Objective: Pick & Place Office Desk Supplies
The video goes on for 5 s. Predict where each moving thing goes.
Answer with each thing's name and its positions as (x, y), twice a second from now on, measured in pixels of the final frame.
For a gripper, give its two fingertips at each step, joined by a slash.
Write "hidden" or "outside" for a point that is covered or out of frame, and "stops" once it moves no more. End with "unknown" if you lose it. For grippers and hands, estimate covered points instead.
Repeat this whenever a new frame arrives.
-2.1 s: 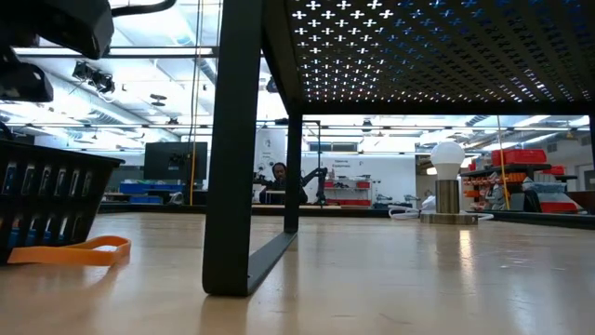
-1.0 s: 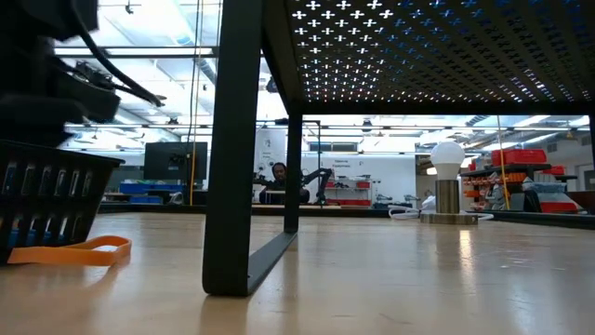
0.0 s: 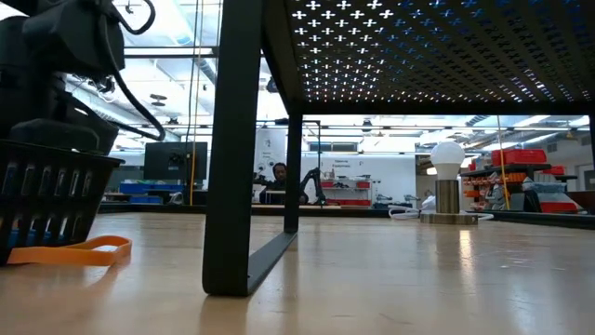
teal rubber band: hidden hidden (97, 165) (37, 102) hidden hidden hidden hidden hidden hidden hidden
black plastic basket: (45, 199) (45, 199) (45, 199) (45, 199) (45, 199) (45, 199) (45, 199) (45, 199) (56, 190) (71, 199) (74, 200)
black robot gripper: (51, 228)/(65, 222) (83, 206)/(87, 203) (92, 152)/(98, 149) (32, 87)/(41, 84) outside outside (0, 173)/(13, 169) (0, 195)/(3, 190) (12, 204)/(25, 197) (41, 202)/(67, 196) (48, 153)/(86, 165)

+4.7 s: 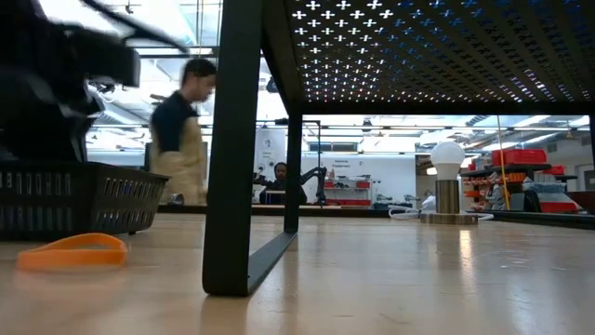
orange rubber band: (73, 252) (73, 252) (73, 252) (73, 252) (73, 252) (65, 255) hidden hidden hidden (72, 147) (76, 147)
black robot gripper: (45, 197)/(79, 191) (50, 123)/(91, 148) (49, 85)/(101, 128) (9, 204)/(86, 215) (0, 269)/(74, 259) (20, 279)/(58, 269) (32, 261)/(50, 254) (35, 233)/(50, 227) (38, 205)/(49, 201) (67, 131)/(81, 128) (61, 130)/(78, 131)

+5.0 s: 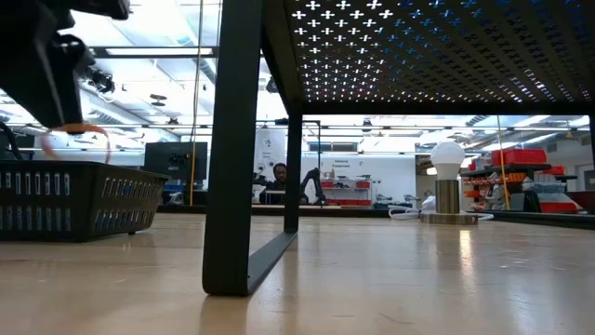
orange rubber band: (76, 147) hidden hidden hidden hidden hidden hidden (58, 218) (62, 217) (65, 217) (67, 217)
black plastic basket: (74, 200) (74, 200) (74, 200) (74, 200) (74, 200) (75, 194) (76, 189) (78, 199) (87, 200) (95, 200) (100, 200)
black robot gripper: (61, 130)/(78, 131) (54, 149)/(70, 145) (47, 154)/(58, 149) (50, 149)/(57, 147) (62, 164)/(69, 160) (55, 186)/(63, 180) (37, 196)/(48, 189) (34, 191)/(47, 184) (103, 177)/(114, 171) (172, 164)/(181, 158) (181, 155)/(191, 150)

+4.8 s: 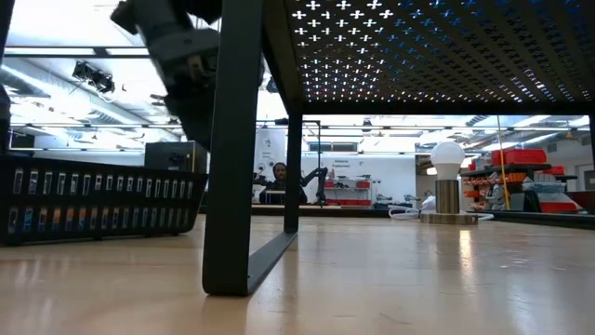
orange rubber band: (67, 217) (67, 217) (67, 217) (73, 216) (90, 215) (96, 189) (110, 133) hidden hidden hidden hidden
black plastic basket: (100, 200) (100, 200) (100, 200) (103, 200) (110, 200) (110, 174) (125, 122) (179, 61) (255, 31) (304, 23) (328, 23)
black robot gripper: (214, 155)/(221, 151) (132, 155)/(146, 149) (49, 154)/(71, 148) (5, 169)/(27, 162) (18, 206)/(31, 199) (43, 194)/(53, 187) (89, 137)/(98, 132) (160, 60)/(167, 56) (244, 15)/(251, 13) outside outside

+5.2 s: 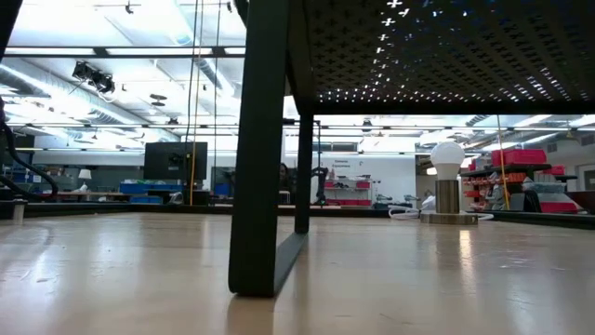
black plastic basket: (337, 23) (349, 25) (362, 27) (367, 30) stops

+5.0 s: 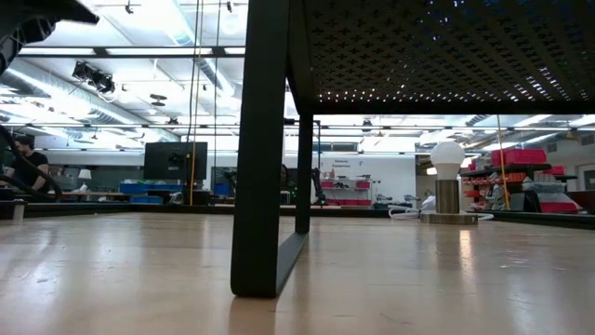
black robot gripper: (99, 20)/(93, 19) (99, 23)/(83, 5) (81, 37)/(65, 33) (104, 47)/(90, 46) (127, 56)/(115, 60) (150, 66)/(139, 73) (144, 90)/(129, 94) (139, 114)/(119, 114) (138, 116)/(120, 117) (128, 102)/(111, 111) (123, 104)/(105, 113)

